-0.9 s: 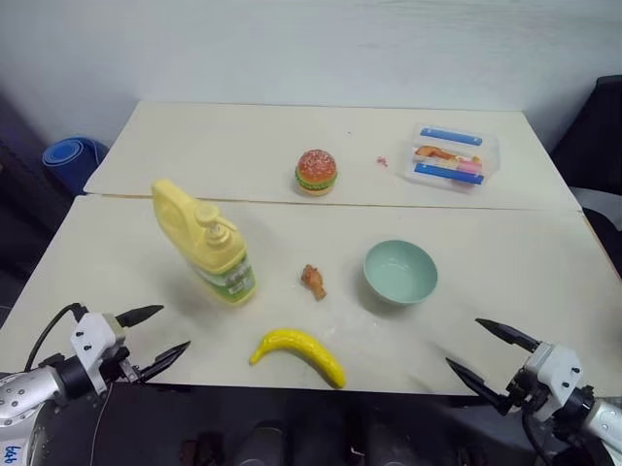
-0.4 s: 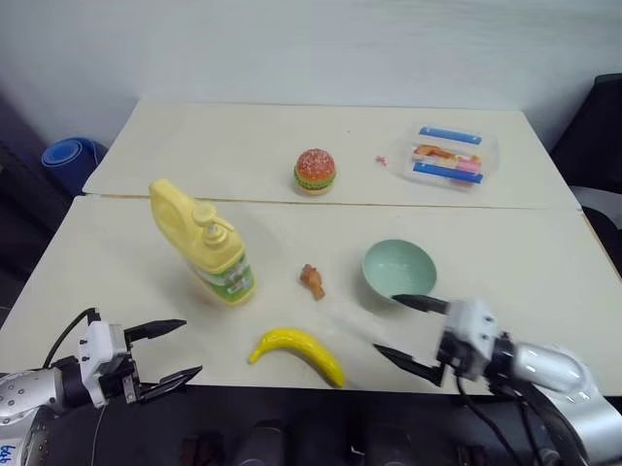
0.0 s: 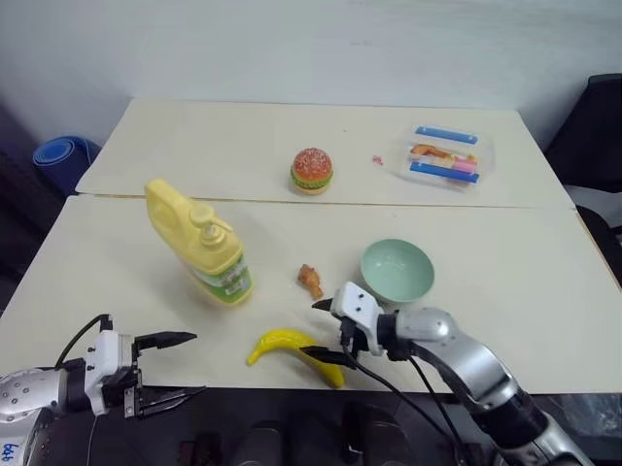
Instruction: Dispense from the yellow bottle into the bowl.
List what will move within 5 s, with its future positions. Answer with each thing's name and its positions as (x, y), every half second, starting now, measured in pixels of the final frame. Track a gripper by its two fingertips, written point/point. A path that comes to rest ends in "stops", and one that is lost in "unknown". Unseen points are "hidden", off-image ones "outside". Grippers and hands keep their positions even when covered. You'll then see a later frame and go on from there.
yellow banana: (299, 349) (299, 351) (446, 279) (499, 284) (505, 289) stops
brown chicken drumstick: (311, 282) (311, 282) (311, 282) (311, 282) (311, 282) (301, 283) (357, 251) (447, 249) hidden hidden hidden
left gripper: (197, 336)/(207, 387) (198, 340)/(208, 392) (236, 321)/(247, 374) (238, 304)/(252, 353) (214, 306)/(233, 349) (207, 305)/(228, 347) (218, 301)/(237, 345) (234, 298)/(249, 348) (230, 296)/(246, 345) (225, 294)/(243, 343) (205, 289)/(229, 332)
right gripper: (311, 306)/(298, 349) (305, 336)/(295, 364) (458, 269)/(445, 285) (513, 260)/(487, 281) (372, 246)/(351, 276) (307, 264)/(298, 285) (356, 244)/(348, 261) (437, 251)/(424, 269) (411, 268)/(399, 292) (384, 285)/(373, 316) (380, 280)/(367, 293)

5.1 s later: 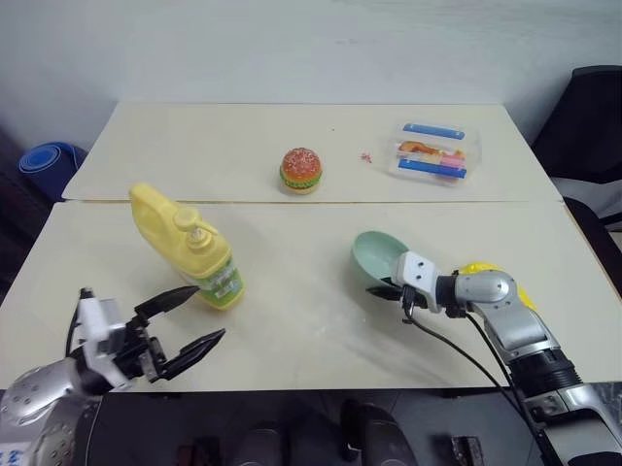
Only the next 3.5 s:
green bowl: (385, 262) (309, 249) (275, 233) (261, 234) (265, 240) (305, 253) (346, 266) (370, 274)
left gripper: (200, 287)/(225, 329) (141, 163)/(146, 170) (200, 178)/(204, 183) (215, 183)/(218, 188) (218, 199)/(221, 205) (207, 240)/(214, 255) (197, 282)/(207, 304) (186, 310)/(201, 341)
right gripper: (379, 279)/(365, 289) (318, 273)/(313, 289) (288, 262)/(286, 278) (277, 264)/(276, 282) (282, 268)/(282, 287) (327, 265)/(324, 296) (372, 263)/(367, 305) (421, 271)/(411, 320)

